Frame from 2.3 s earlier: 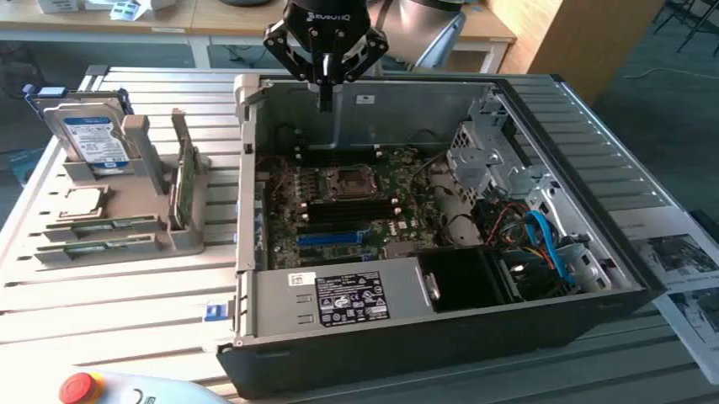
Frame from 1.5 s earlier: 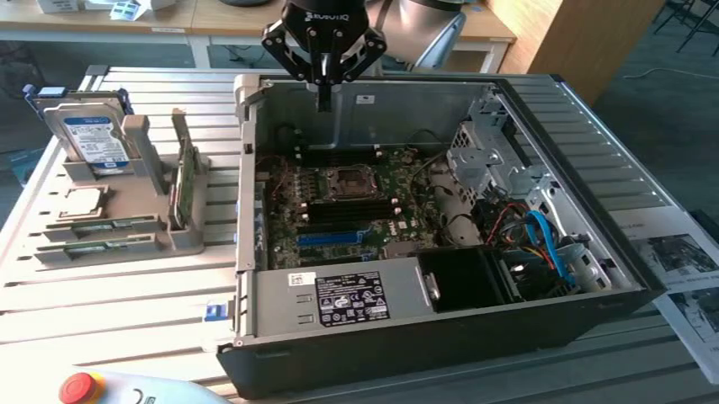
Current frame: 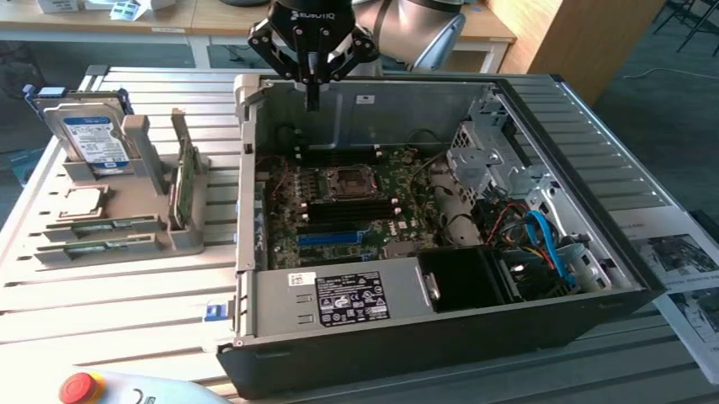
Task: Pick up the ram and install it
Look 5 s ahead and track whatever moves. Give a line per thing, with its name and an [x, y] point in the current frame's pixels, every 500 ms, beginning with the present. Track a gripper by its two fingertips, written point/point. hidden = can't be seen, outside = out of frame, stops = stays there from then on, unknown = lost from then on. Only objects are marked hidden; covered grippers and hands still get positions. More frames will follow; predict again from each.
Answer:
gripper: [310, 108]/[310, 108] [306, 107]/[306, 107] [302, 106]/[302, 106] [298, 105]/[297, 105] [294, 104]/[293, 104] [289, 103]/[289, 103] [282, 102]/[282, 102] [276, 101]/[276, 101] [270, 100]/[270, 100] [264, 99]/[264, 99] [258, 98]/[257, 98]

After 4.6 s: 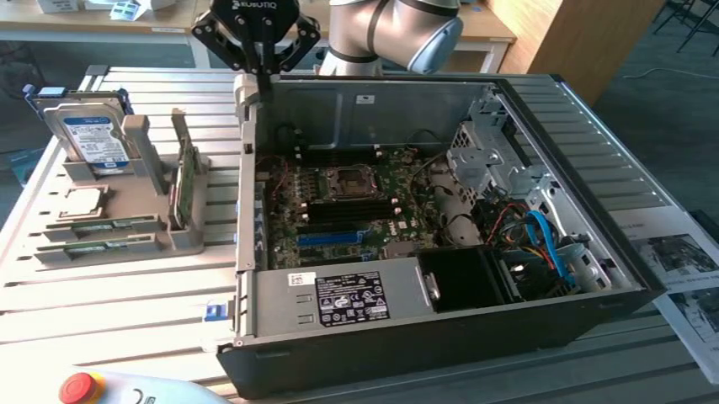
gripper: [263, 99]/[262, 99] [256, 98]/[256, 98] [249, 97]/[249, 97] [241, 96]/[241, 96] [233, 96]/[233, 96] [225, 95]/[225, 95] [217, 94]/[217, 94] [207, 93]/[206, 93] [196, 92]/[196, 92] [186, 91]/[185, 91] [175, 90]/[175, 90]

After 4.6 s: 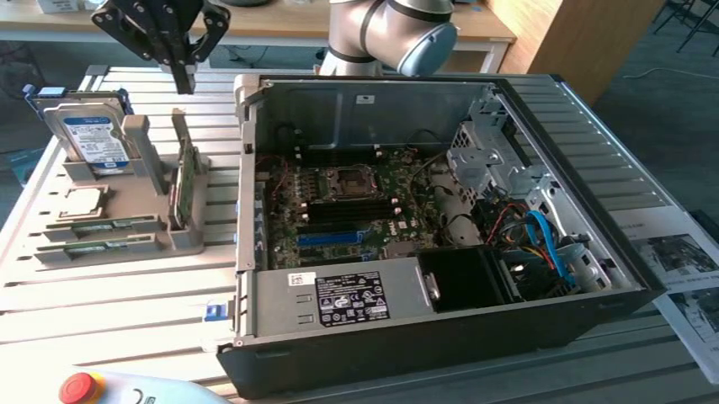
gripper: [183, 91]/[183, 91] [173, 90]/[173, 90] [162, 89]/[162, 89] [151, 88]/[151, 88] [139, 88]/[139, 88] [129, 87]/[128, 87] [118, 86]/[117, 86] [107, 85]/[106, 85] [96, 84]/[96, 84] [86, 84]/[85, 84] [80, 83]/[80, 83]

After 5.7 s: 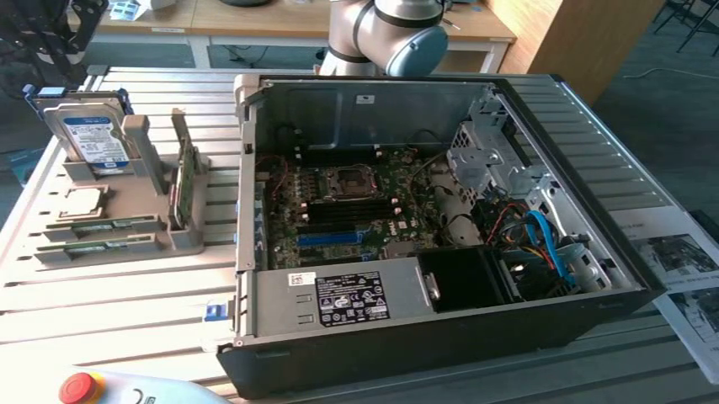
gripper: [80, 83]/[80, 83] [80, 83]/[80, 83] [78, 86]/[78, 86] [76, 90]/[76, 90] [73, 95]/[73, 95] [70, 100]/[70, 100] stops

